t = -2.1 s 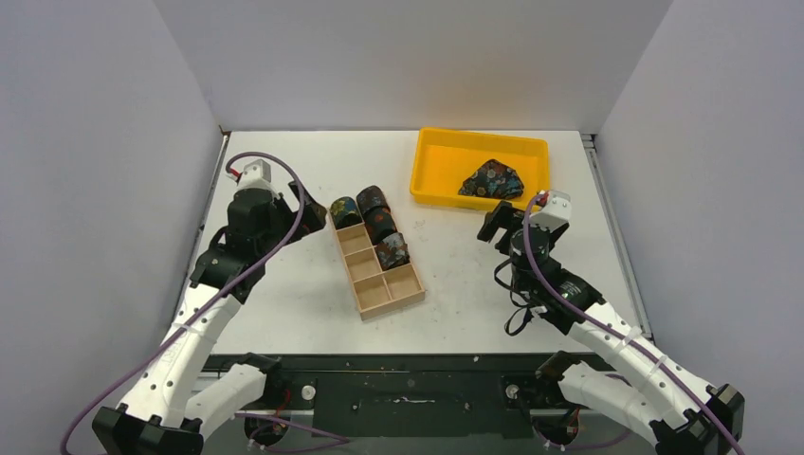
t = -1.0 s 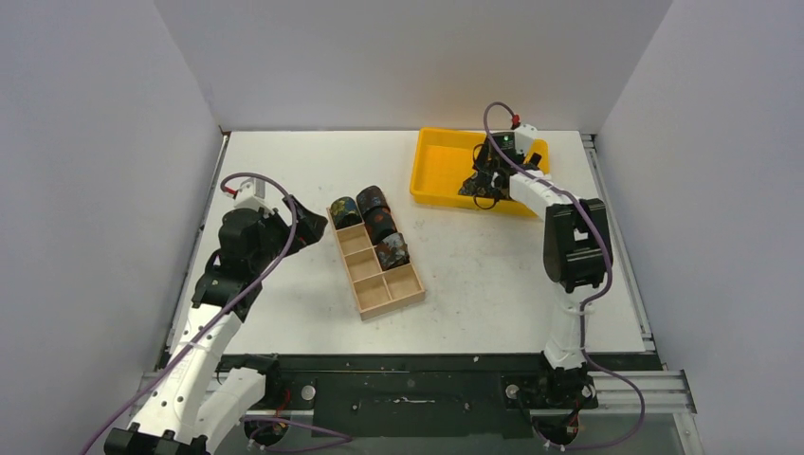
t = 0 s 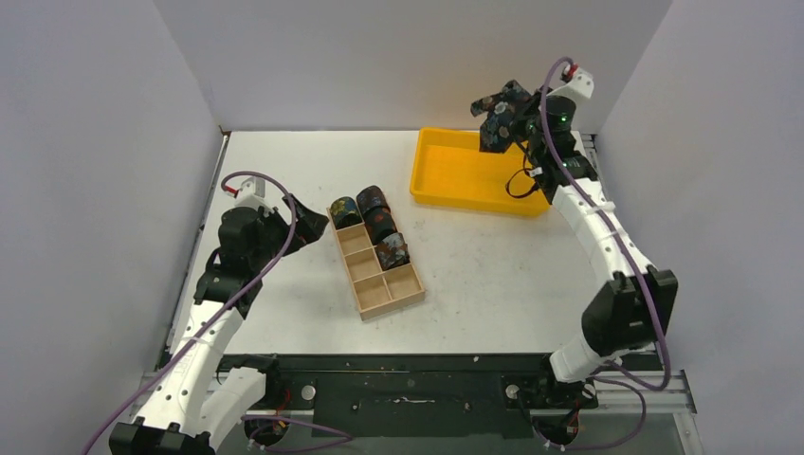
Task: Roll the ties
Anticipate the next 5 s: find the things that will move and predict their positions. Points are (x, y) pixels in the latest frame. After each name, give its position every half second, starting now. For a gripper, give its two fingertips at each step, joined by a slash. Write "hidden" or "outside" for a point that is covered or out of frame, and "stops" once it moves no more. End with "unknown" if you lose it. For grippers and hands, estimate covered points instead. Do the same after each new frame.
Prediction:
dark floral tie: (501, 116) (489, 195) (474, 290) (475, 299) (475, 299) (467, 305) (455, 302) (444, 291) (428, 300) stops
wooden compartment box with rolled ties: (377, 256) (377, 256) (377, 256) (373, 250) (363, 224) (362, 206) stops
robot's left gripper: (296, 230)/(326, 217) (304, 232)/(333, 220) (314, 257)/(344, 248) (334, 273)/(349, 268) (328, 230)/(338, 226) (319, 209)/(347, 194) (303, 232)/(332, 216) (309, 245)/(334, 233) (347, 272)/(375, 267) (356, 271)/(384, 269) (373, 261)/(391, 263)
robot's right gripper: (517, 107)/(521, 109) (500, 182)/(504, 183) (471, 253)/(502, 257) (467, 255)/(498, 257) (471, 265)/(504, 269) (456, 293)/(487, 296) (426, 281)/(430, 280) (447, 268)/(450, 268) (458, 258)/(480, 258) (434, 293)/(463, 288) (438, 293)/(468, 285)

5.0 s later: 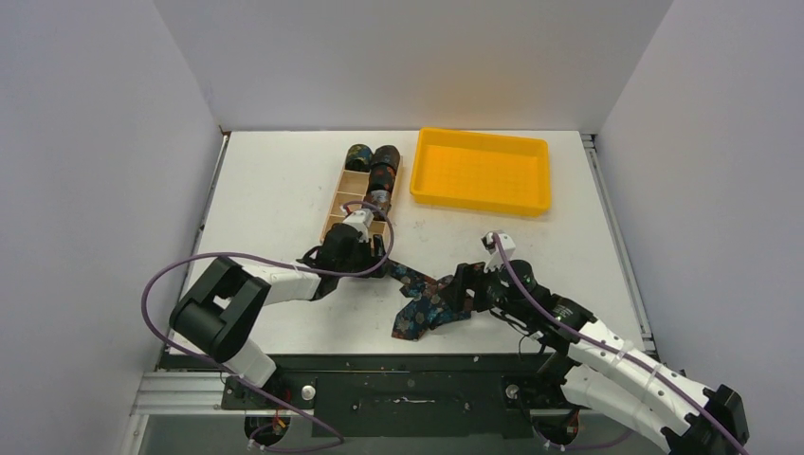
dark floral tie: (428, 300) (425, 299) (416, 290) (414, 276) (451, 256) (411, 249) (404, 233) hidden (443, 205) (433, 226) (413, 254)
robot's left gripper: (372, 262)/(391, 263) (388, 260)/(389, 260) (398, 146)/(401, 147) (450, 129)/(454, 131) (422, 100)/(427, 101) (402, 95)/(406, 96) (382, 58)/(387, 58) (421, 55)/(426, 56) (400, 76)/(404, 76) (381, 118)/(385, 118) (370, 70)/(373, 69)
robot's right gripper: (438, 293)/(468, 285) (445, 284)/(476, 277) (483, 240)/(517, 242) (469, 252)/(499, 240) (451, 287)/(473, 270) (450, 289)/(474, 273) (408, 325)/(415, 301) (349, 266)/(372, 260) (439, 194)/(444, 211) (509, 179)/(505, 193) (450, 220)/(433, 226)

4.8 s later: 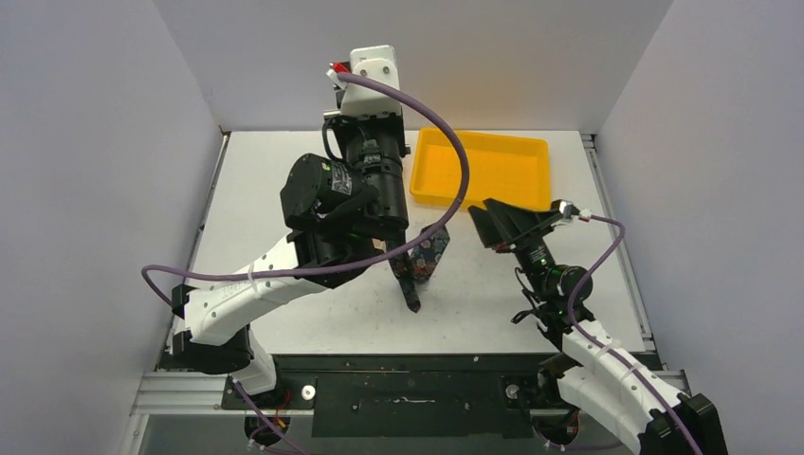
dark floral tie: (413, 254) hidden (528, 270) (420, 258) (387, 248) (380, 250) (376, 253) (379, 253) (399, 255) (450, 267) (449, 269)
robot's left gripper: (365, 94)/(369, 94) (441, 83)/(445, 83) (567, 164)/(572, 167) (319, 135)/(321, 135) (285, 227)/(288, 226) (282, 249)/(284, 248) (288, 267)/(290, 266) (298, 280)/(300, 279) (327, 297)/(328, 296) (369, 310)/(371, 310) (341, 300)/(343, 300)
robot's right gripper: (486, 199)/(470, 206) (464, 228)/(459, 223) (624, 195)/(629, 216) (559, 223)/(580, 240) (469, 260)/(507, 264) (447, 261)/(482, 265) (405, 265)/(440, 255) (427, 256)/(440, 253) (485, 242)/(488, 243) (547, 253)/(550, 256) (526, 236)/(552, 253)

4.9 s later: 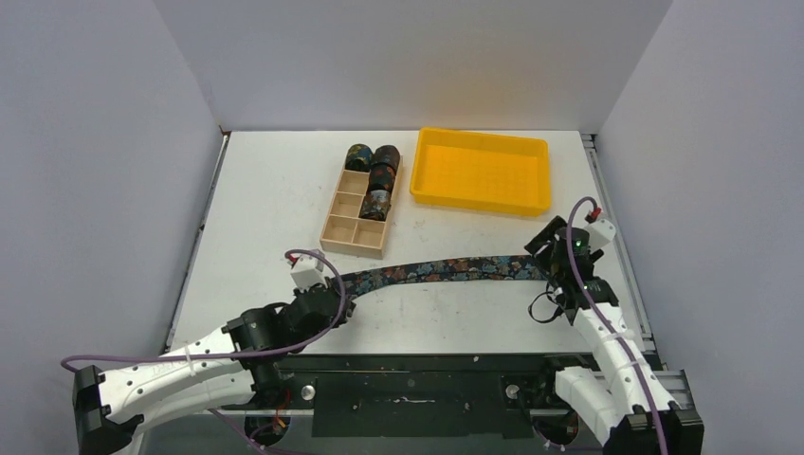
dark floral tie: (450, 269) (442, 270) (440, 270) (438, 270) (432, 271) (447, 274) (468, 278) stops
robot's left gripper: (345, 301)/(347, 300) (317, 296)/(319, 295) (296, 290)/(299, 288) (285, 271)/(293, 264) (267, 264)/(293, 243) (296, 297)/(325, 276) (301, 302)/(329, 282) stops
robot's right gripper: (534, 239)/(558, 258) (485, 263)/(502, 269) (505, 260)/(521, 270) (478, 257)/(498, 262) (459, 256)/(481, 258) (433, 269)/(451, 268) (470, 273)/(492, 278) (382, 280)/(400, 271) (369, 294)/(380, 286) (376, 288)/(379, 286) (377, 271)/(380, 269)

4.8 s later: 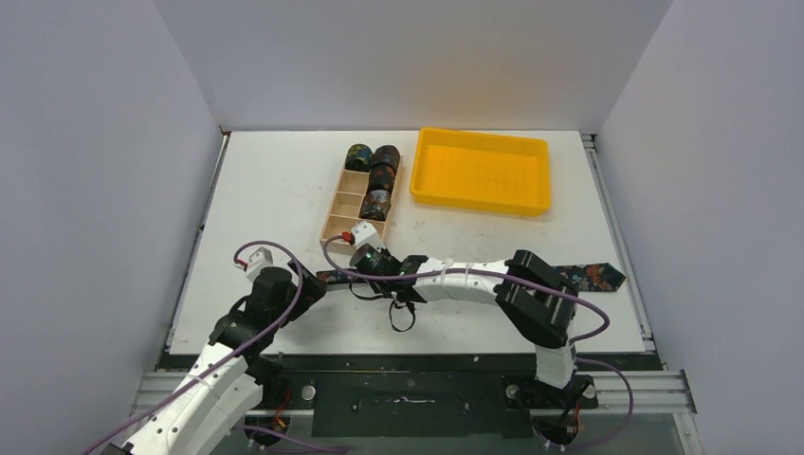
robot's left gripper: (298, 303)/(323, 284) (298, 303)/(324, 283) (300, 302)/(326, 284) (339, 273)/(341, 272) (339, 275)/(340, 274) (350, 277)/(351, 276) (356, 282)/(357, 281) stops
robot's right gripper: (377, 274)/(380, 272) (372, 274)/(375, 272) (371, 275)/(396, 262) (434, 262)/(450, 262) (509, 239)/(529, 250) (551, 258)/(565, 275) (555, 269)/(561, 278) (559, 271)/(561, 274) (559, 268)/(569, 280) (563, 272)/(566, 275) (577, 268)/(580, 271)

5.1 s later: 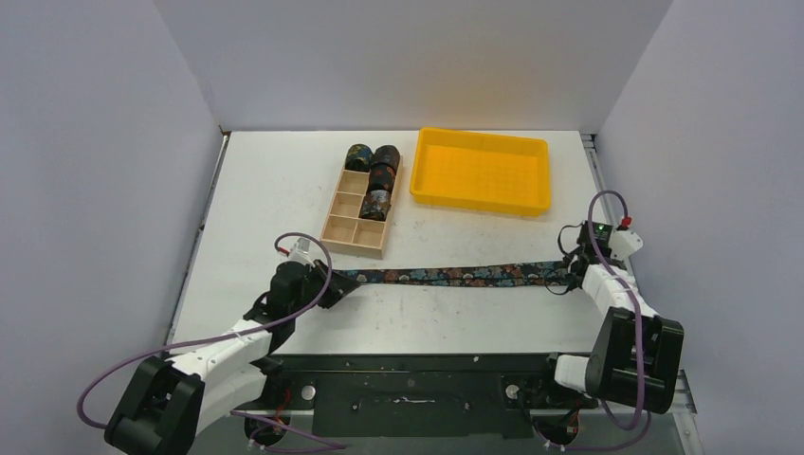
dark floral tie: (477, 275) (476, 274) (474, 274) (472, 273) (472, 273) (480, 287) (484, 293) stops
robot's left gripper: (358, 282)/(358, 282) (345, 276)/(346, 275) (335, 279)/(336, 278) (325, 277)/(326, 276) (319, 270)/(321, 268) (311, 283)/(319, 274) (333, 295)/(338, 290) (342, 322)/(343, 321) (335, 316)/(337, 315) (329, 320)/(335, 314) (330, 321)/(336, 315)
robot's right gripper: (575, 262)/(583, 273) (459, 232)/(474, 236) (402, 274)/(412, 273) (393, 279)/(408, 276) (389, 257)/(403, 254) (397, 296)/(411, 289) (407, 291)/(427, 282) (418, 303)/(437, 296) (401, 313)/(420, 302) (389, 321)/(403, 309) (394, 315)/(397, 312)

